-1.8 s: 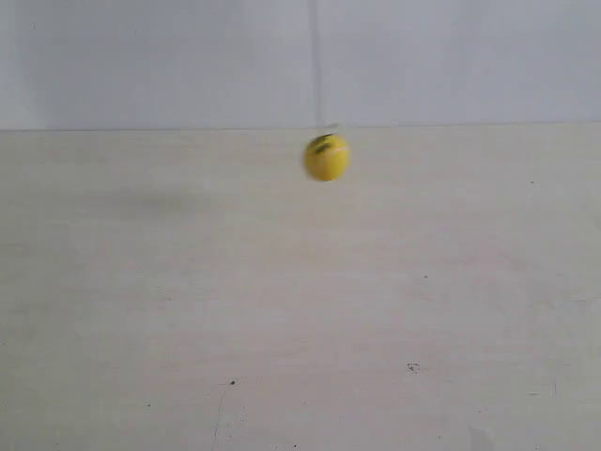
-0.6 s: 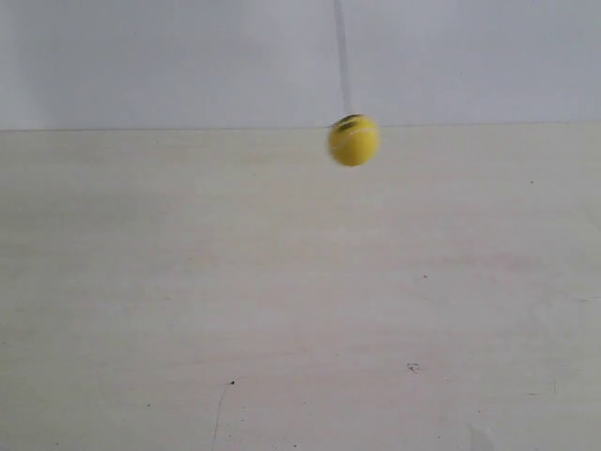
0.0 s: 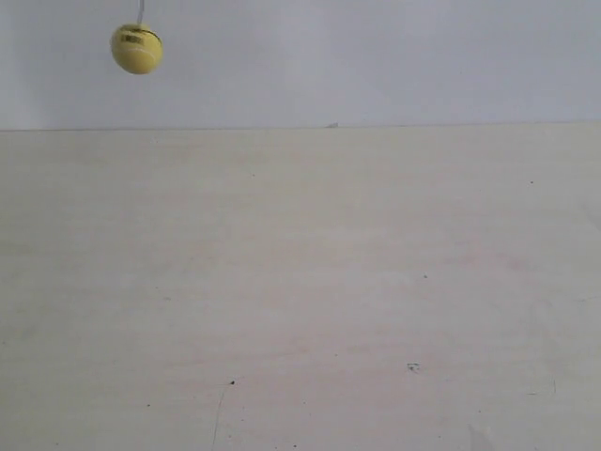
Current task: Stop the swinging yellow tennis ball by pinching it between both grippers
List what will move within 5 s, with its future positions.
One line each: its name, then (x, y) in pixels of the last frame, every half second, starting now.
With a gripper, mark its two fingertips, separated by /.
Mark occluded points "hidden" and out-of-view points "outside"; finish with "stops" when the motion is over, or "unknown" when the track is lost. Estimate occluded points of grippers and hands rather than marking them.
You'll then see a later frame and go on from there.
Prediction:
yellow tennis ball: (136, 49) (470, 71) (308, 62) (146, 54) (160, 82) (177, 106) (205, 116) (193, 113) (296, 128) (311, 131) (300, 130)
robot's left gripper: outside outside outside (26, 79)/(31, 81) (120, 82)/(122, 85) (163, 117)/(165, 119) (174, 132)/(176, 134) (197, 139)/(198, 141) (198, 140)/(200, 142) (201, 131)/(203, 133) (191, 134)/(193, 136)
robot's right gripper: outside outside outside (532, 127)/(532, 127) (468, 95)/(468, 95) (427, 112)/(427, 112) (403, 109)/(403, 109) (385, 132)/(385, 132) (347, 135)/(347, 135) (335, 141)/(335, 141) (337, 135)/(337, 135)

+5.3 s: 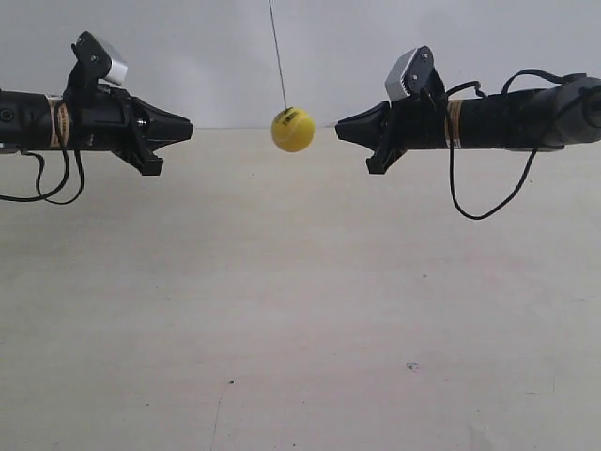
yellow tennis ball: (293, 130) (300, 132) (308, 134) (274, 136) (247, 128) (256, 137) (263, 134) (261, 127) (272, 139) (275, 142) (261, 133)
robot's left gripper: (190, 127)/(192, 129) (190, 116)/(192, 118) (194, 126)/(196, 128) (213, 137)/(214, 139) (217, 141)/(218, 143) (222, 133)/(223, 135) (224, 130)/(225, 132) (225, 134)/(226, 136) (230, 145)/(231, 147) (233, 143)/(234, 145) (234, 141)/(234, 143)
robot's right gripper: (338, 129)/(338, 129) (339, 117)/(339, 117) (338, 121)/(338, 121) (326, 131)/(326, 131) (313, 137)/(313, 137) (310, 138)/(310, 138) (296, 142)/(296, 142) (295, 131)/(295, 131) (294, 130)/(294, 130) (287, 135)/(287, 135) (286, 135)/(286, 135)

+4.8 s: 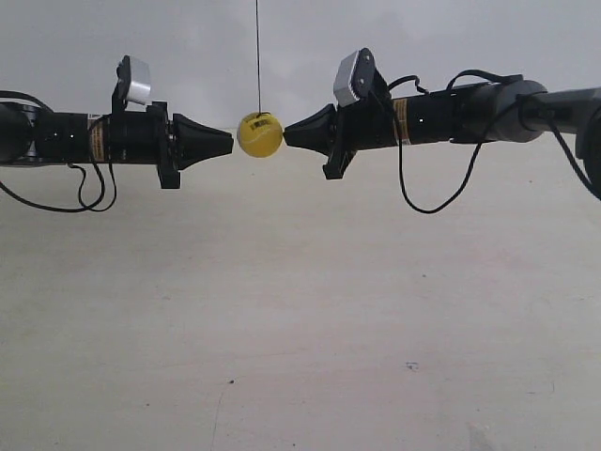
yellow tennis ball: (260, 135) (263, 129) (259, 137) (267, 145) (270, 148) (272, 145) (276, 137) (277, 130) (271, 129) (266, 127) (265, 131)
robot's left gripper: (233, 142)/(234, 145) (235, 140)/(235, 142) (235, 137)/(235, 140) (240, 140)/(241, 143) (247, 144)/(248, 146) stops
robot's right gripper: (287, 135)/(287, 135) (286, 135)/(286, 135) (286, 135)/(286, 135) (284, 136)/(284, 136) (286, 139)/(286, 139) (290, 142)/(290, 142) (303, 128)/(303, 128) (301, 128)/(301, 128) (300, 130)/(300, 130) (288, 140)/(288, 140) (289, 140)/(289, 140)

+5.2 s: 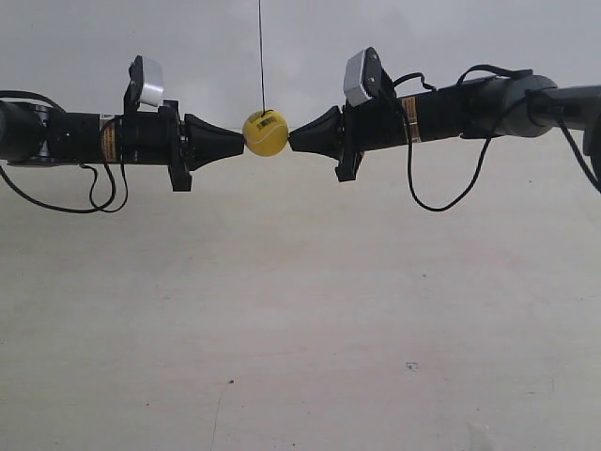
yellow tennis ball: (266, 133) (266, 133) (266, 133) (277, 140) (283, 146) (281, 147) (285, 152) (272, 146) stops
robot's left gripper: (246, 144)/(246, 146) (246, 144)/(246, 146) (246, 144)/(246, 146) (242, 143)/(243, 145) (224, 138)/(225, 140) (228, 138)/(228, 140) (229, 139)/(230, 141) (227, 139)/(228, 141) (225, 121)/(225, 123) (241, 133)/(241, 135) (245, 140)/(246, 142)
robot's right gripper: (290, 140)/(290, 140) (290, 139)/(290, 139) (290, 139)/(290, 139) (301, 133)/(301, 133) (302, 132)/(302, 132) (302, 132)/(302, 132) (302, 132)/(302, 132) (309, 126)/(309, 126) (314, 124)/(314, 124) (314, 129)/(314, 129) (310, 137)/(310, 137)

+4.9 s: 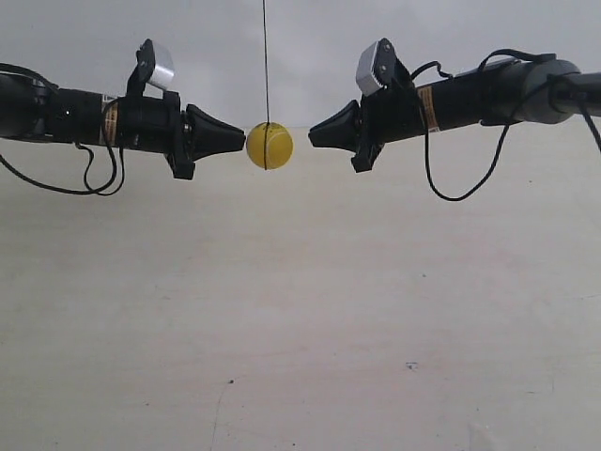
yellow tennis ball: (269, 146) (286, 154) (283, 155) (280, 154) (280, 153) (280, 156) (279, 160) (280, 165) (281, 170) (270, 153) (279, 148)
robot's left gripper: (245, 140)/(246, 142) (246, 140)/(247, 143) (251, 153)/(251, 155) (253, 149)/(253, 151) (253, 148)/(254, 150) (261, 153)/(261, 155) (261, 153)/(261, 155) (261, 153)/(261, 155) (262, 153)/(262, 156) (240, 126)/(241, 128) (221, 33)/(221, 36)
robot's right gripper: (311, 136)/(311, 136) (307, 139)/(307, 139) (304, 140)/(304, 140) (303, 141)/(303, 141) (303, 142)/(303, 142) (298, 143)/(298, 143) (297, 144)/(297, 144) (295, 144)/(295, 144) (294, 145)/(294, 145) (309, 106)/(309, 106) (328, 40)/(328, 40)

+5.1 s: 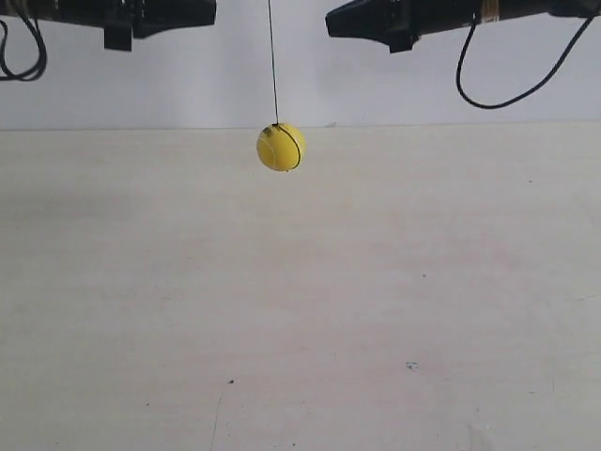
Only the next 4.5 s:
yellow tennis ball: (281, 147) (272, 141) (260, 126) (261, 105) (248, 70) (243, 52) (223, 47) (252, 62) (257, 73) (249, 59)
robot's left gripper: (214, 3)/(215, 5) outside outside stops
robot's right gripper: (329, 18)/(329, 18) outside outside outside stops

